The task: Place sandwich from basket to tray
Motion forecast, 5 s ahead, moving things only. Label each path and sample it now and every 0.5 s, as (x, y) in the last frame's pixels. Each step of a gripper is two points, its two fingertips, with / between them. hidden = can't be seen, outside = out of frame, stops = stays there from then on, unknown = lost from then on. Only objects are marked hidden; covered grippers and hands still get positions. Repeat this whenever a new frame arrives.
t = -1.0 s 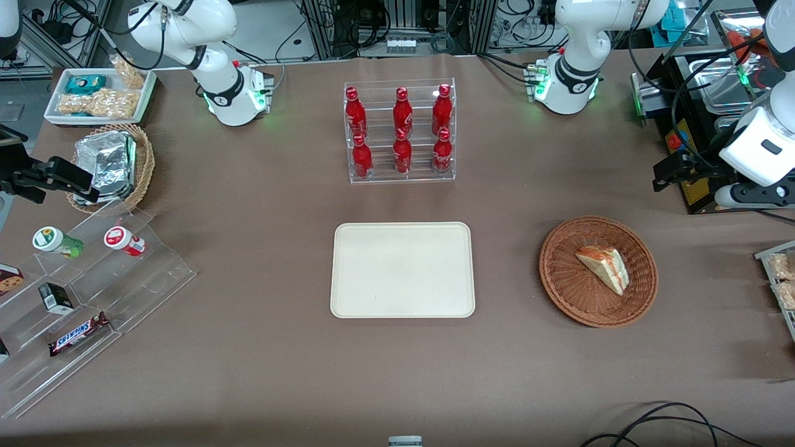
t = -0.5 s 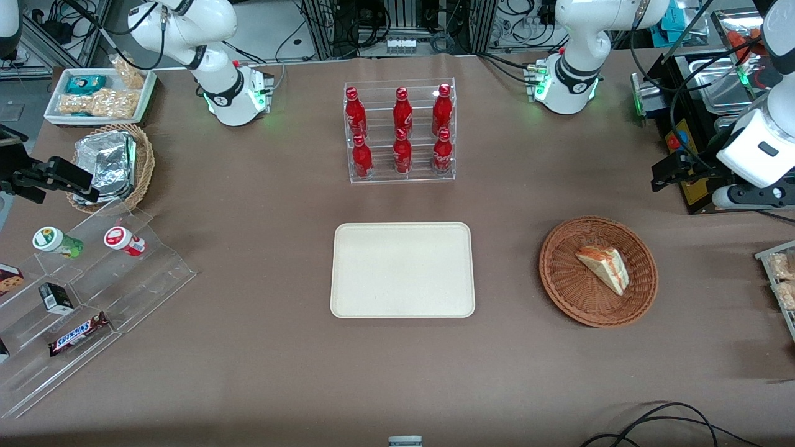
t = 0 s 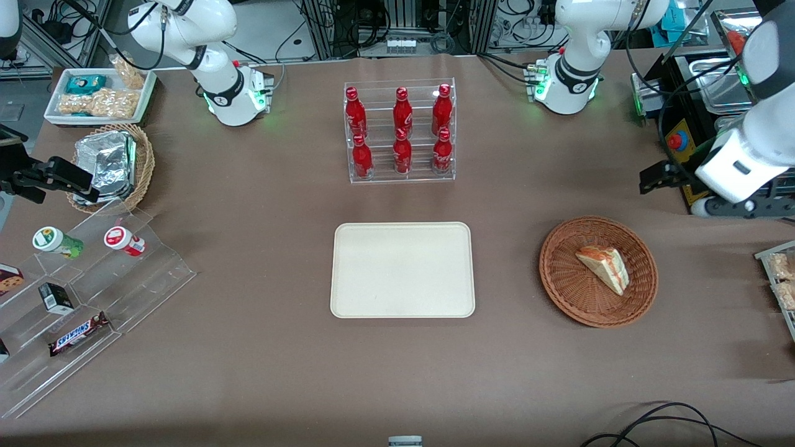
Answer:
triangular sandwich: (605, 268) (605, 268) (605, 268) (605, 268) (605, 268) (555, 268) (500, 267) (447, 267) (419, 270) (406, 273) (404, 276)
gripper: (643, 190)/(690, 190) (612, 227)/(651, 226) (611, 256)/(641, 237) (601, 267)/(622, 242) (596, 268)/(606, 252) (609, 253)/(614, 246) (531, 252)/(536, 249) (442, 247)/(448, 246) (410, 251)/(415, 250) (402, 257)/(407, 256) (394, 255)/(418, 251)

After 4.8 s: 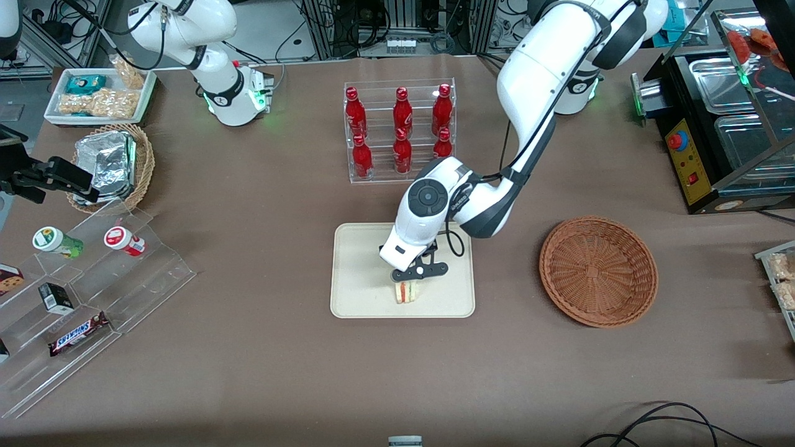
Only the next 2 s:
gripper: (396, 261)/(411, 259) (411, 234)/(449, 226) (483, 243)/(522, 228) (574, 228)/(617, 216) (637, 196)/(684, 187)

